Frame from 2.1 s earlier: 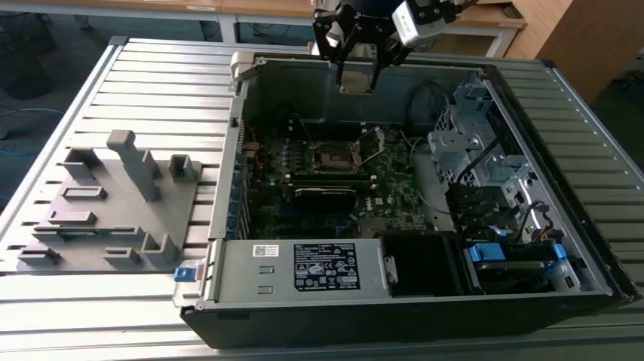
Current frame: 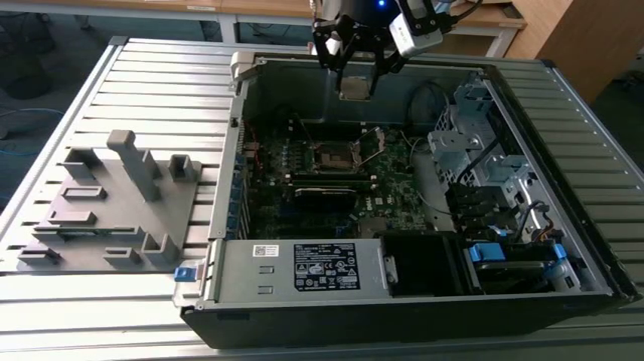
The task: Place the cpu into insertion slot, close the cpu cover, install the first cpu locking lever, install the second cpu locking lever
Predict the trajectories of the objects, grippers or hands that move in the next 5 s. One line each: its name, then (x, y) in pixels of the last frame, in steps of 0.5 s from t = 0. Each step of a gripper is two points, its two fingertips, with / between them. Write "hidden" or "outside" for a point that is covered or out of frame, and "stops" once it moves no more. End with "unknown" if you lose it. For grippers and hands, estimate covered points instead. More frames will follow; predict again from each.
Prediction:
silver cpu chip: (354, 88) (354, 89) (354, 91) (354, 92) (354, 93) (353, 95) (353, 96) (353, 100) (352, 104) (351, 107) (350, 109)
gripper: (368, 91)/(340, 90) (368, 91)/(340, 91) (368, 92)/(340, 92) (368, 93)/(340, 93) (368, 93)/(340, 93) (368, 95)/(340, 95) (367, 98)/(339, 98) (366, 102)/(339, 102) (366, 106)/(339, 105) stops

